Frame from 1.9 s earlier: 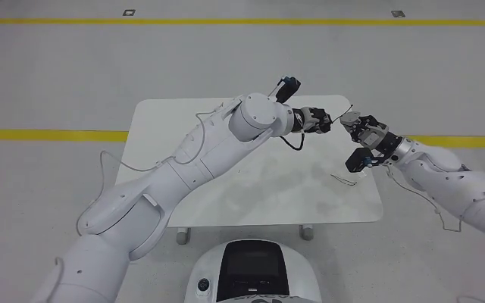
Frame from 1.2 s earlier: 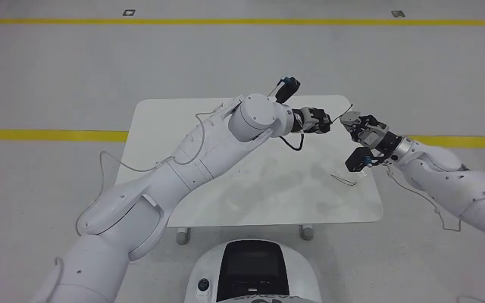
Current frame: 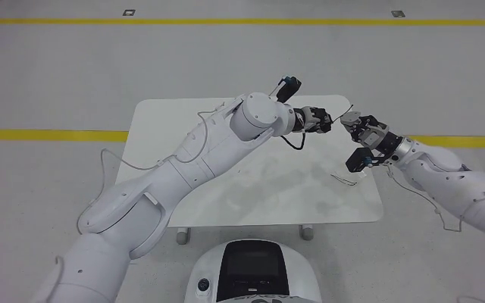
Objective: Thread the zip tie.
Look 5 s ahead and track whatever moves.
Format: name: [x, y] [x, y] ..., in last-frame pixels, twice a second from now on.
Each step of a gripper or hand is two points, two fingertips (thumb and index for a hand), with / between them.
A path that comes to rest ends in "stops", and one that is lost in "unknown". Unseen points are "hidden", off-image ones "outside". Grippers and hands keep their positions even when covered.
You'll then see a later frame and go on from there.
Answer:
hand on the left: [329, 123]/[332, 123] [330, 123]/[333, 123] [330, 123]/[333, 122] [332, 123]/[335, 121] [332, 122]/[335, 121] [331, 122]/[334, 121] [331, 122]/[334, 120] [327, 122]/[331, 120] [320, 126]/[324, 124] [293, 123]/[297, 122] [288, 124]/[293, 122]
robot's left gripper: [330, 121]/[331, 121] [331, 121]/[331, 121] [331, 121]/[332, 121] [333, 121]/[333, 121] [330, 120]/[331, 120] [331, 120]/[332, 119] [332, 120]/[333, 120] [329, 119]/[329, 119] [322, 124]/[322, 124] [295, 120]/[295, 120] [280, 122]/[280, 122]
robot's right gripper: [339, 118]/[339, 117] [339, 117]/[339, 117] [339, 117]/[339, 117] [339, 118]/[339, 117] [339, 115]/[340, 115] [341, 115]/[341, 115] [341, 116]/[341, 115] [341, 115]/[341, 115] [340, 118]/[340, 117] [344, 114]/[344, 113] [328, 125]/[328, 124]

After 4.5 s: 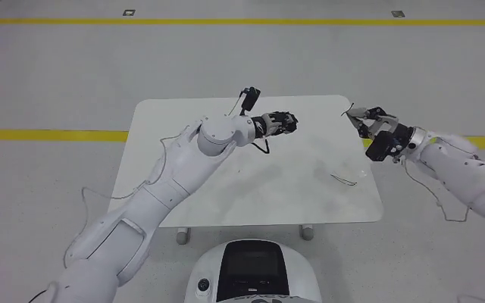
black zip tie: [348, 111] [336, 114] [325, 118] [313, 122] [311, 120] [311, 120] [312, 129] [312, 133] [312, 138] [311, 145] [309, 152]
hand on the left: [293, 123]/[297, 122] [288, 124]/[293, 122] [283, 124]/[288, 123] [279, 125]/[283, 123] stops
hand on the right: [348, 115]/[347, 111] [337, 119]/[336, 115] [326, 123]/[325, 119] [315, 127]/[314, 123] [314, 124]/[313, 120] [314, 124]/[313, 120] [314, 132]/[313, 128] [314, 134]/[313, 131] [314, 138]/[312, 135] [313, 144]/[310, 141] [312, 151]/[309, 148]
robot's left gripper: [295, 120]/[295, 120] [280, 122]/[280, 122] stops
robot's right gripper: [344, 114]/[344, 113] [328, 125]/[328, 124] [323, 126]/[323, 126] [312, 123]/[312, 123] [310, 120]/[311, 120] [310, 120]/[311, 120] [311, 127]/[311, 127] [312, 131]/[312, 132] [311, 133]/[311, 134] [309, 148]/[309, 149] [307, 151]/[307, 151]

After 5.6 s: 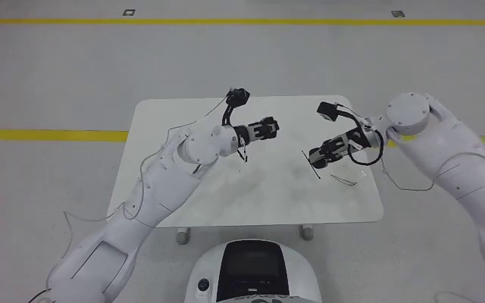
black zip tie: [311, 164] [311, 167] [309, 168] [307, 169] [305, 170] [303, 170] [302, 170] stops
hand on the left: [273, 130]/[278, 127] [272, 133]/[277, 131] [276, 140]/[281, 139] [280, 148]/[285, 147] [283, 155]/[288, 153] stops
hand on the right: [313, 162]/[309, 160] [311, 164]/[308, 161] [310, 165]/[307, 163] [308, 166]/[305, 165] [307, 167]/[304, 166] [305, 168]/[302, 166] [303, 168]/[300, 167] stops
robot's left gripper: [277, 126]/[277, 126] [276, 130]/[276, 130] [279, 144]/[279, 144] [287, 150]/[288, 151] [288, 154]/[289, 154] stops
robot's right gripper: [308, 162]/[308, 162] [307, 164]/[307, 164] [303, 169]/[304, 169] [302, 168]/[302, 168] [302, 168]/[302, 168] [300, 170]/[300, 170] [298, 169]/[298, 169] stops

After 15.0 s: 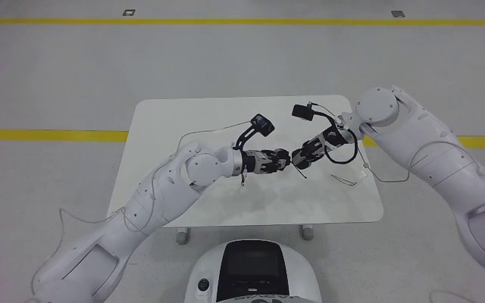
black zip tie: [295, 166] [295, 160] [295, 154] [295, 148] [289, 139] [281, 127] [282, 125] [287, 128] [293, 129] stops
hand on the left: [288, 161]/[291, 161] [286, 157]/[289, 156] [285, 153]/[288, 151] [283, 148]/[286, 147] [279, 142]/[283, 140] [273, 134]/[277, 131] [275, 133]/[279, 130] [280, 135]/[284, 133] [287, 137]/[291, 136] stops
hand on the right: [296, 163]/[293, 161] [297, 155]/[300, 157] [297, 146]/[307, 153] [297, 138]/[314, 148] [302, 133]/[312, 145] [313, 124]/[309, 137] [317, 123]/[304, 136] [316, 137]/[294, 139] [313, 143]/[291, 144] [306, 145]/[284, 147] [306, 146]/[286, 148]
robot's left gripper: [289, 161]/[289, 161] [290, 160]/[290, 161] [289, 156]/[289, 156] [285, 146]/[286, 146] [281, 137]/[281, 137] [276, 131]/[276, 131] [275, 129]/[275, 129] [283, 133]/[283, 133] [290, 136]/[290, 135] stops
robot's right gripper: [292, 164]/[292, 164] [292, 165]/[292, 165] [290, 157]/[305, 160] [296, 139]/[312, 147] [303, 131]/[313, 141] [313, 129]/[307, 143] [345, 108]/[308, 133] [325, 116]/[289, 142] [331, 114]/[287, 144] [320, 112]/[278, 146] [329, 111]/[281, 144]

